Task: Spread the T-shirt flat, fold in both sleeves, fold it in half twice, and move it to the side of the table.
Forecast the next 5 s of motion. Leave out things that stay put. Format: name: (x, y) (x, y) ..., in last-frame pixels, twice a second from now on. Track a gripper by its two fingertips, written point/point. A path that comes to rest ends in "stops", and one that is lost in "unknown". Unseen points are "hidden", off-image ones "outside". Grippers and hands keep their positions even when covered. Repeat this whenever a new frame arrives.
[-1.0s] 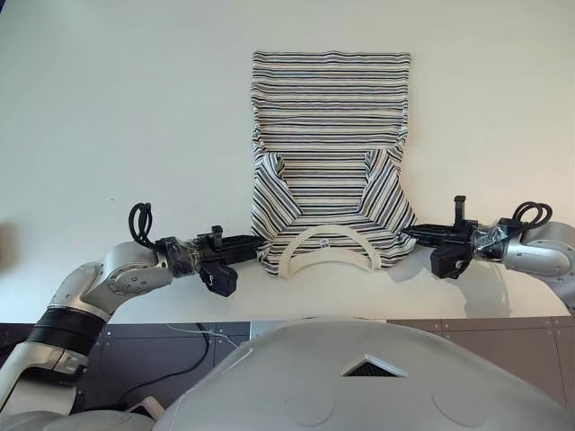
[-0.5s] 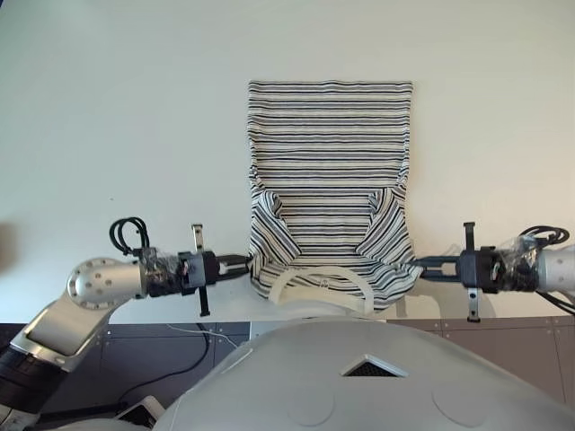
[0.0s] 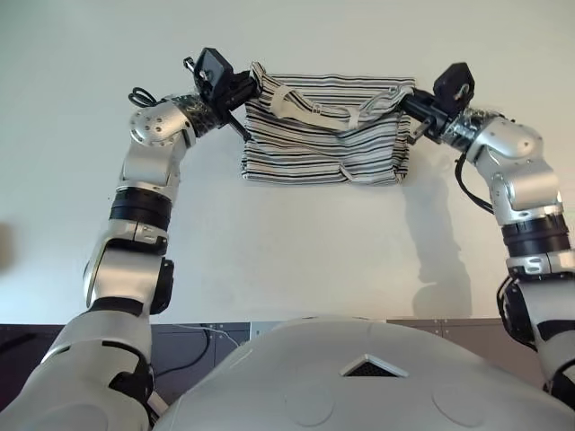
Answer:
striped T-shirt: (327, 128) (330, 123) (332, 119) (335, 122) (345, 141) (324, 193) (321, 204) (330, 189) (330, 189) (322, 182) (322, 182)
left gripper: (260, 87)/(258, 83) (257, 83)/(250, 78) (245, 73)/(232, 69) (194, 41)/(177, 43) (191, 70)/(173, 71) (193, 103)/(176, 103) (212, 148)/(197, 142) (242, 199)/(231, 186) (278, 274)/(279, 255) (262, 248)/(263, 231) (243, 223)/(243, 206)
right gripper: (397, 100)/(400, 95) (401, 85)/(407, 82) (406, 77)/(415, 72) (403, 91)/(408, 78) (417, 155)/(419, 139) (365, 204)/(369, 185) (363, 220)/(369, 198) (395, 213)/(402, 189) (394, 277)/(389, 251) (375, 262)/(373, 238) (361, 260)/(356, 233)

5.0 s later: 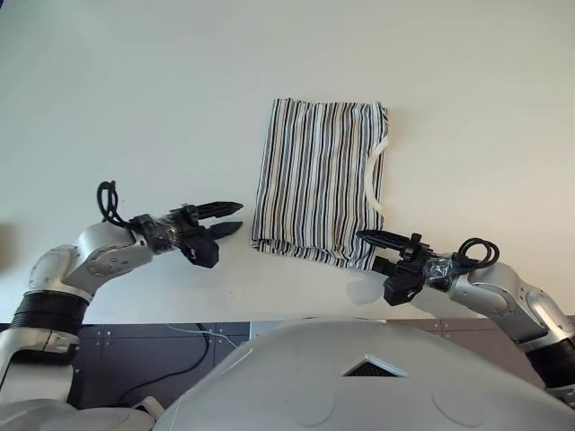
striped T-shirt: (322, 182) (321, 183) (318, 184) (316, 184) (322, 202) (319, 160) (317, 147) (317, 146) (433, 126) (526, 114) (535, 118)
left gripper: (243, 223)/(243, 206) (271, 245)/(274, 231) (265, 242)/(267, 235) (262, 242)/(264, 238) (271, 262)/(273, 256) (270, 143)/(268, 138) (277, 114)/(270, 102) (213, 95)/(201, 93) (184, 78)/(171, 79) (174, 69)/(163, 69) outside
right gripper: (361, 260)/(356, 233) (364, 258)/(360, 231) (359, 269)/(352, 240) (357, 264)/(353, 249) (368, 276)/(365, 271) (368, 156)/(371, 149) (365, 116)/(372, 103) (314, 86)/(330, 64) (427, 94)/(440, 81) (521, 105)/(530, 101) outside

